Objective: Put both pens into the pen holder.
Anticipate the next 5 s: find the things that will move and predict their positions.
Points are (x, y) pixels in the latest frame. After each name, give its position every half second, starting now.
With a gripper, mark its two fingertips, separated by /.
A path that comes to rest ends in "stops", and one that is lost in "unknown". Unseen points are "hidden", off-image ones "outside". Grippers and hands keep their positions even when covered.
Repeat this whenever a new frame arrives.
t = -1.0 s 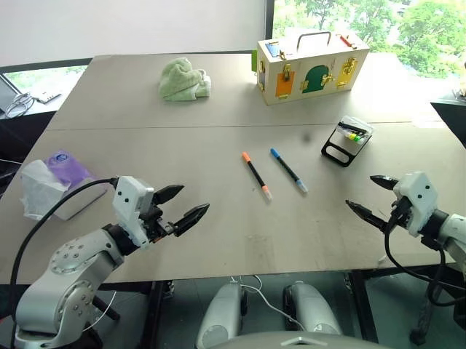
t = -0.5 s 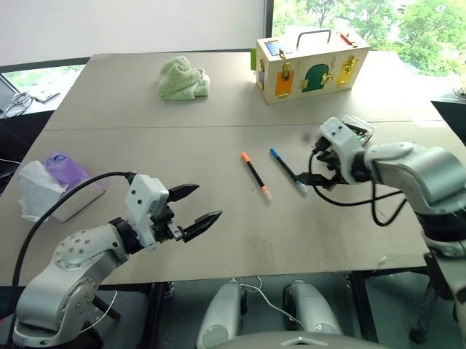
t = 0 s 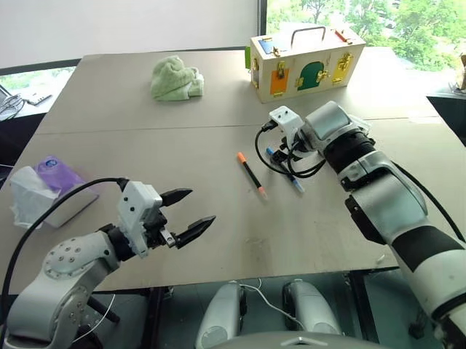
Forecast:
black pen with blue cap: (285, 170) (284, 165) (303, 142) (321, 118) (336, 103) (340, 126) (348, 132) (352, 135) (359, 138) (355, 136) (352, 134)
black pen with orange cap: (253, 176) (251, 177) (251, 177) (250, 177) (250, 177) (250, 177) (252, 176) (257, 176) (265, 174) (256, 153) (262, 155)
left gripper: (193, 190)/(216, 216) (188, 187)/(215, 211) (196, 176)/(223, 200) (205, 166)/(231, 190) (212, 157)/(237, 182) (210, 158)/(237, 182) (222, 164)/(243, 181) (250, 173)/(259, 172) (262, 174)/(267, 174) (257, 151)/(259, 155) (263, 152)/(264, 156)
right gripper: (287, 156)/(274, 160) (277, 153)/(272, 156) (297, 129)/(291, 132) (316, 104)/(310, 109) (330, 87)/(325, 93) (341, 100)/(322, 123) (349, 119)/(323, 151) (326, 175)/(314, 211) (325, 172)/(311, 206) (309, 154)/(288, 169) (288, 134)/(269, 137)

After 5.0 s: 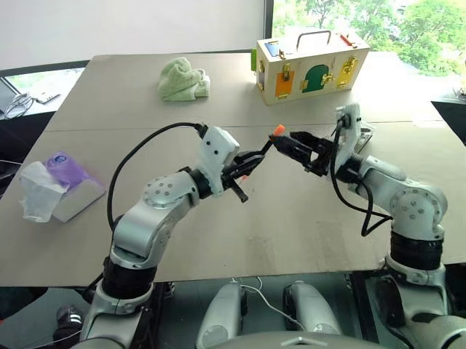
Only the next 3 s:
black pen with orange cap: (262, 155) (269, 151) (355, 114) (361, 118) (356, 135) (352, 137) (352, 137)
left gripper: (263, 152)/(264, 156) (272, 146)/(274, 151) (257, 151)/(271, 168) (259, 153)/(273, 171) (258, 153)/(273, 171) (248, 156)/(266, 175) (234, 162)/(256, 185)
right gripper: (288, 134)/(269, 137) (270, 134)/(264, 135) (350, 101)/(344, 104) (361, 102)/(353, 106) (358, 122)/(348, 130) (360, 141)/(332, 166) (351, 171)/(328, 196)

